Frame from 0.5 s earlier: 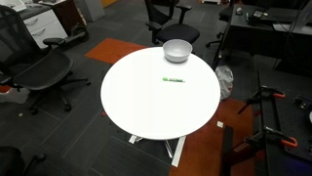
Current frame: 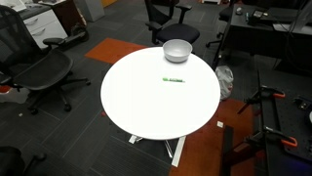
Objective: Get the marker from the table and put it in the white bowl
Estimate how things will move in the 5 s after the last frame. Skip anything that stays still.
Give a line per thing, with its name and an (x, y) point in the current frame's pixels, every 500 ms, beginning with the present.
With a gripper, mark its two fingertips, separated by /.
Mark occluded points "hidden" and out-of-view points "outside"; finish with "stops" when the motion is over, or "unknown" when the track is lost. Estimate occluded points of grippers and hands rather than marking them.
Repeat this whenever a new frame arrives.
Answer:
gripper: (254, 16)/(251, 24) (238, 26)/(236, 40) (209, 45)/(209, 60) (189, 57)/(190, 70) (188, 59)/(189, 72) (184, 60)/(186, 73) (180, 65)/(182, 77) (176, 71)/(178, 83) (173, 72)/(175, 83) (172, 76)/(173, 80) (172, 75)/(172, 77)

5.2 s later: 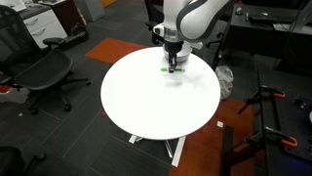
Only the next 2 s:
green marker: (173, 70) (177, 45) (176, 43) stops
gripper: (171, 70)/(171, 72) (176, 45)/(175, 48) (181, 27)/(180, 28) (177, 34)/(175, 36) (176, 42)/(173, 44)

